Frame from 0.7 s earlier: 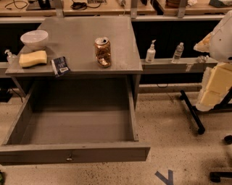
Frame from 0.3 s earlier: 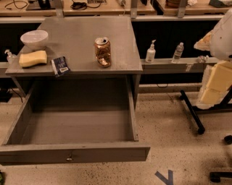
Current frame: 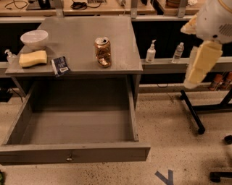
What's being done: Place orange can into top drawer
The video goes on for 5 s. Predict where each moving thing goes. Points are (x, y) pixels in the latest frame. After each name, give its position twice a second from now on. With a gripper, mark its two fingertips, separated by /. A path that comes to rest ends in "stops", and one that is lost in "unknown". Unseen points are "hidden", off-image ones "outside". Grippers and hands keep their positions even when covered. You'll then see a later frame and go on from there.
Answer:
dented orange can: (103, 52) (103, 52) (103, 52) (103, 52) (104, 51) (104, 49) (104, 47) (107, 49) (106, 48) (103, 48) (96, 57)
robot gripper with yellow fingers: (188, 86)/(182, 30) (147, 66)/(140, 24) (114, 45)/(115, 12) (116, 43)/(118, 8) (112, 42)/(115, 12) (104, 42)/(109, 20) (96, 41)/(103, 28) (99, 45)/(103, 34) (98, 44)/(101, 33) (96, 44)/(99, 32) (91, 54)/(94, 40)

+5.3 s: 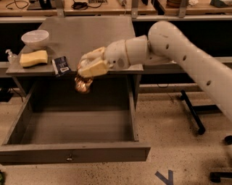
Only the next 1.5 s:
dented orange can: (84, 77) (76, 105) (76, 124) (82, 128)
robot gripper with yellow fingers: (79, 73)/(82, 59) (70, 104)/(71, 88) (69, 126)/(69, 110) (72, 133)/(75, 100)

